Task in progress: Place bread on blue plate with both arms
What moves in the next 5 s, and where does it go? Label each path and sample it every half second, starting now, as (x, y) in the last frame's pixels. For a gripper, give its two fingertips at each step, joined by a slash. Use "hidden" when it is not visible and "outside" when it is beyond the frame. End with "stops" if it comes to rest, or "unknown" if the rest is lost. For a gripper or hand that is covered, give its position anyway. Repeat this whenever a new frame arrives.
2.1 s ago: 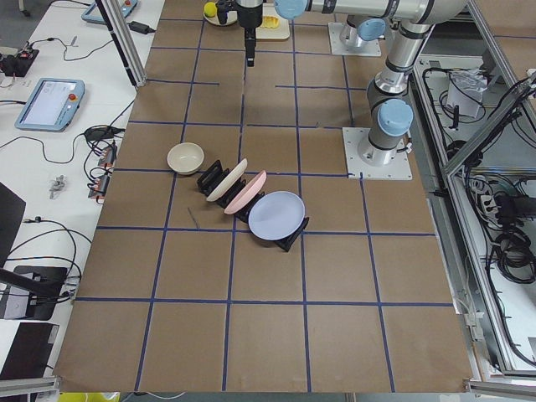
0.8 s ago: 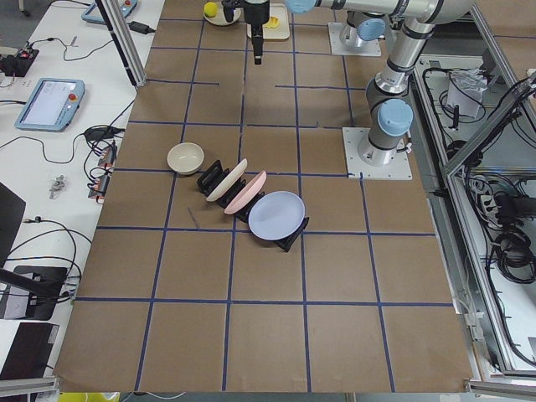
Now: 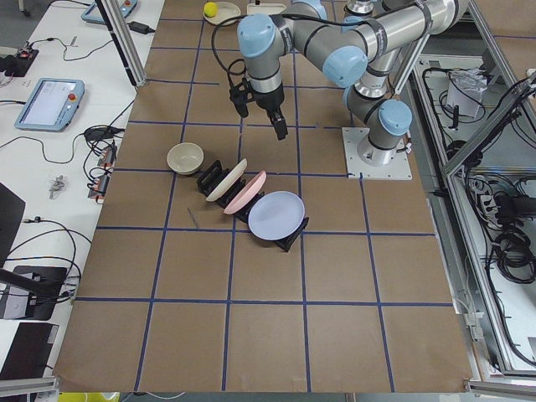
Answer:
blue plate: (276, 215) (276, 215) (276, 215) (276, 215) (276, 215) (276, 215) (276, 215) (276, 215) (277, 215) (278, 216) (289, 202)
yellow bread: hidden (265, 22) (265, 22) (266, 22) (267, 22) (268, 23) hidden hidden hidden (264, 2) (263, 1)
right gripper: (281, 139)/(284, 134) (287, 200)/(290, 194) (280, 228)/(281, 221) (273, 246)/(274, 238) (269, 256)/(270, 248) (267, 264)/(267, 255) (268, 263)/(269, 255) (269, 262)/(270, 255) (270, 262)/(271, 256) (270, 262)/(271, 256) (281, 246)/(282, 240)

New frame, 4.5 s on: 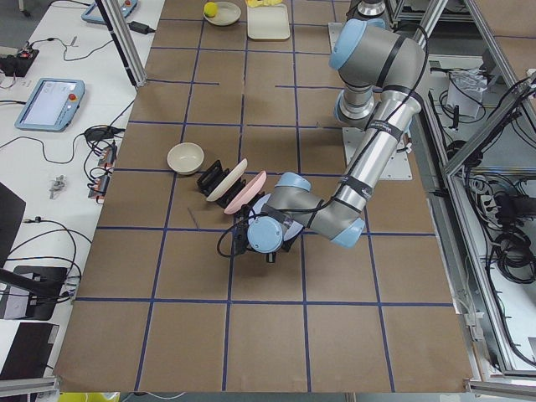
blue plate: (278, 216) (290, 202) (301, 187) (281, 150) (262, 113) (245, 91) (240, 82) (241, 76) (243, 74) (244, 79) (245, 83)
yellow bread: (264, 2) (263, 1) (262, 0) (262, 0) (262, 1) (263, 1) (262, 3) (261, 6) (256, 20) (243, 55) (232, 86)
right gripper: (271, 262)/(271, 256) (281, 245)/(283, 239) (291, 227)/(294, 222) (273, 182)/(274, 178) (254, 137)/(255, 134) (239, 110)/(240, 107) (235, 96)/(236, 94) (238, 88)/(239, 86) (241, 84)/(242, 81) (246, 87)/(246, 83) (249, 89)/(249, 84)
left gripper: outside outside outside outside outside outside outside outside (253, 17)/(253, 14) (243, 45)/(243, 41) (234, 68)/(234, 63)

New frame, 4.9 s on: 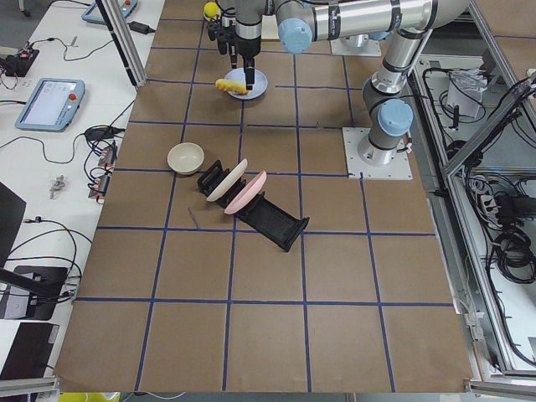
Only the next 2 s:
right gripper: (250, 90)/(250, 85) (248, 75)/(248, 71) (247, 64)/(247, 60) stops
left gripper: (234, 69)/(234, 64) (234, 59)/(234, 55) (235, 50)/(235, 46) (241, 43)/(241, 39) (247, 36)/(247, 33)

